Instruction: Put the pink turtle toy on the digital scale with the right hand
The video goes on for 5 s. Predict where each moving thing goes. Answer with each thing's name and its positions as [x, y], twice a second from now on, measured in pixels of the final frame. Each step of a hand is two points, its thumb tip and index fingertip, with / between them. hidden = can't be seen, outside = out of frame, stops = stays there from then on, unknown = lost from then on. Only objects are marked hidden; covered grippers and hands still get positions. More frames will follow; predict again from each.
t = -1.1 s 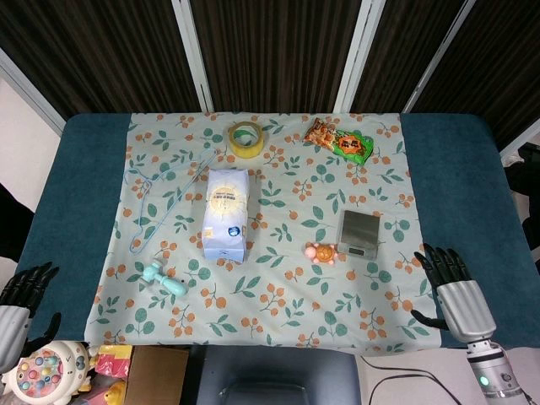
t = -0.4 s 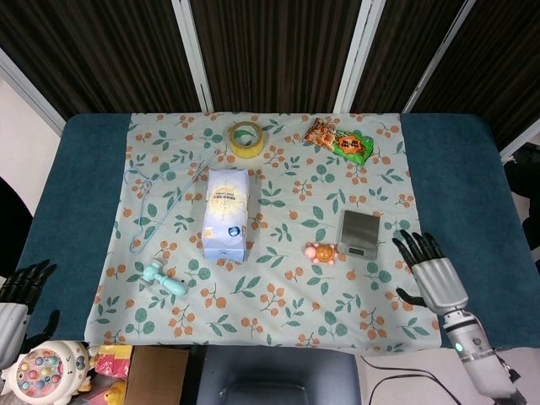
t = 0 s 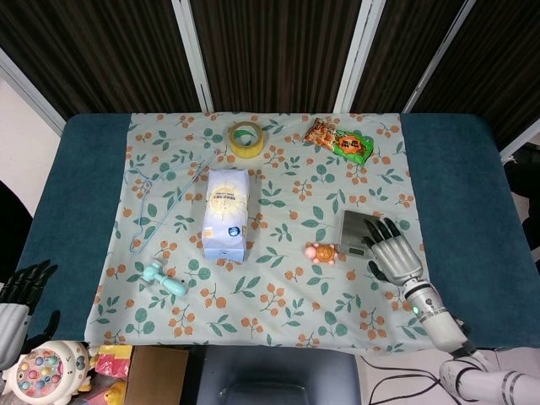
pink turtle toy: [321, 253] [321, 253] [321, 253] [321, 253] [321, 253] [321, 253] [321, 253] [322, 252] [327, 248] [354, 228] [363, 223]
right robot hand: [370, 262]/[363, 240] [359, 262]/[353, 241] [352, 262]/[345, 243] [348, 262]/[341, 245] [348, 261]/[341, 242] [351, 258]/[343, 235] [341, 265]/[329, 225] [327, 266]/[316, 233] [327, 256]/[321, 234] [355, 238]/[352, 213] [373, 241]/[371, 203]

